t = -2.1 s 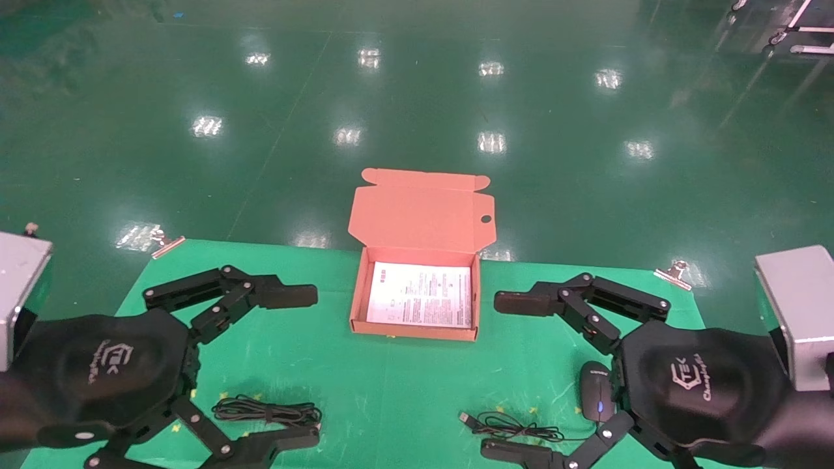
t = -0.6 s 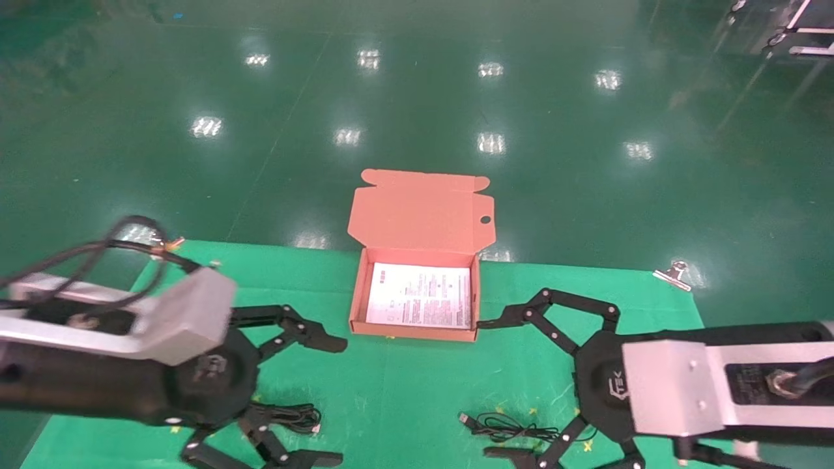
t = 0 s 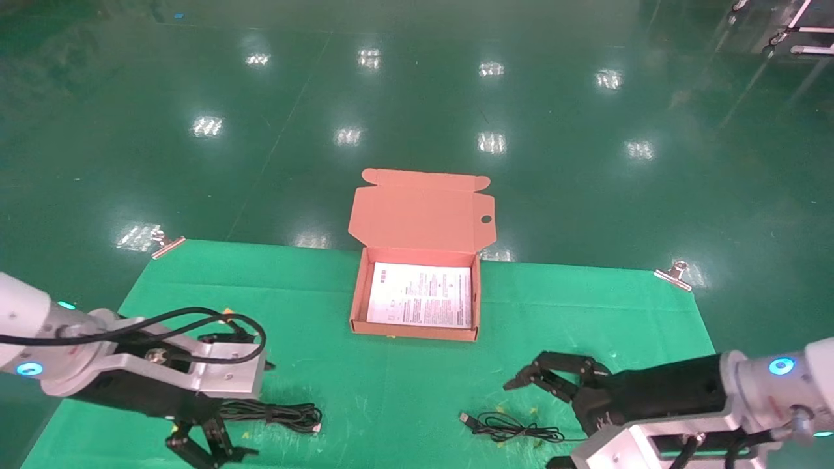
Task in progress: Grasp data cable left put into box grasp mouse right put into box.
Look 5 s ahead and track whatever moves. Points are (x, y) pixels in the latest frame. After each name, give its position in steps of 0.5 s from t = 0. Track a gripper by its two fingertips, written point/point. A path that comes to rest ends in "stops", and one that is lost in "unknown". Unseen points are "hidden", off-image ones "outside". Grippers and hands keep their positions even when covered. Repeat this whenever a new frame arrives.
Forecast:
bundled black data cable: (267, 413) (267, 413) (267, 413) (267, 413) (267, 413) (267, 413) (268, 413) (269, 413) (271, 316) (274, 194) (281, 142)
black wired mouse: (597, 391) (597, 391) (597, 391) (597, 391) (597, 391) (597, 391) (597, 390) (597, 390) (532, 296) (451, 179) (427, 151)
robot's left gripper: (261, 462)/(278, 392) (231, 452)/(247, 392) (241, 453)/(246, 398) (255, 448)/(255, 397) (255, 449)/(255, 399) (256, 446)/(256, 402) (258, 438)/(258, 410) (259, 430)/(259, 419) (242, 376)/(242, 370) (250, 227)/(250, 221) (266, 141)/(265, 135)
robot's right gripper: (543, 453)/(511, 387) (574, 464)/(540, 409) outside/(533, 416) (539, 460)/(520, 407) (540, 446)/(523, 395) (537, 442)/(523, 396) (533, 434)/(523, 405) (528, 425)/(525, 414) (532, 352)/(532, 348) (484, 166)/(484, 162) (423, 77)/(424, 72)

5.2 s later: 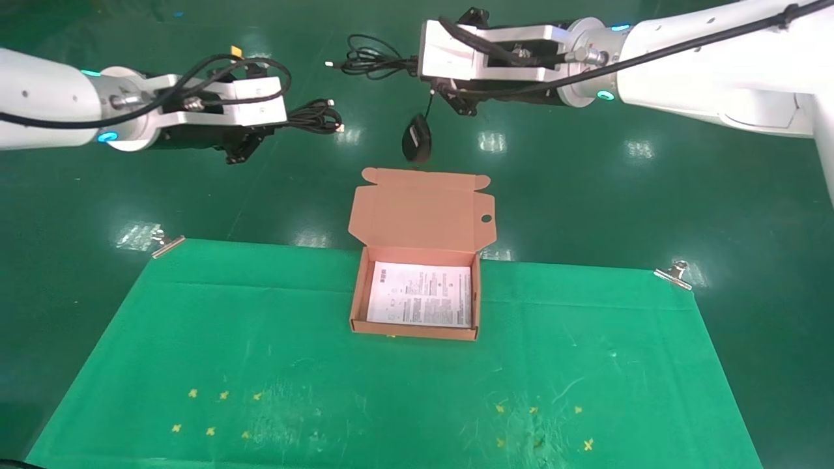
bundled black data cable: (284, 121) (254, 197) (212, 219) (212, 219) (212, 219) (227, 225) (300, 238) (377, 256) (408, 275) (409, 294) (404, 307)
black wired mouse: (417, 139) (437, 241) (396, 236) (388, 293) (400, 295) (410, 297) stops
robot's left gripper: (262, 146)/(261, 140) (228, 211)/(227, 206) (190, 233)/(189, 228) (188, 234)/(187, 229) (188, 234)/(187, 229) (192, 236)/(191, 231) (267, 248)/(267, 243) (355, 259)/(354, 255) (395, 276)/(395, 271) (398, 284)/(398, 277) (370, 227)/(370, 207)
robot's right gripper: (415, 84)/(415, 79) (401, 154)/(401, 150) (383, 196)/(383, 192) (371, 230)/(371, 226) (404, 265)/(405, 261) (431, 280)/(432, 277) (452, 278)/(454, 267) (545, 242)/(553, 211) (593, 243)/(608, 196) (598, 242)/(614, 192) (606, 195)/(625, 141)

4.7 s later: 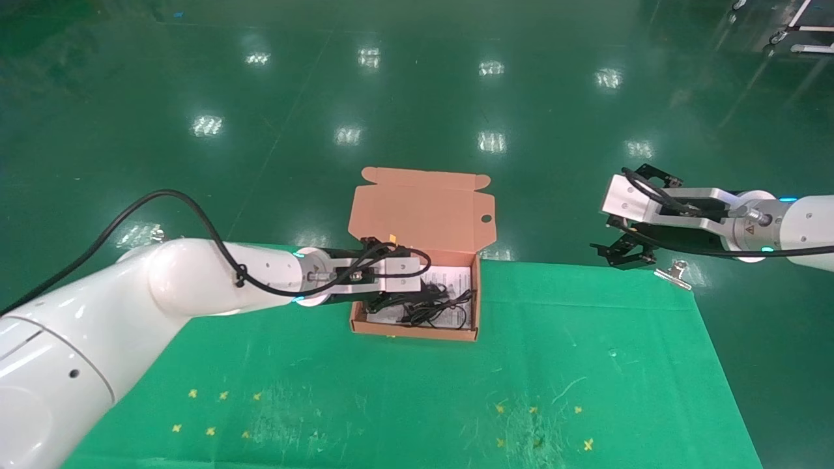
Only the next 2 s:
robot's left gripper: (394, 277)/(394, 267) (351, 188)/(349, 160) (356, 222)/(343, 179) (371, 262)/(351, 215) (374, 283)/(352, 232)
robot's right gripper: (599, 233)/(616, 183) (608, 175)/(628, 118) (567, 220)/(588, 166) (526, 269)/(548, 216) (500, 305)/(521, 247)

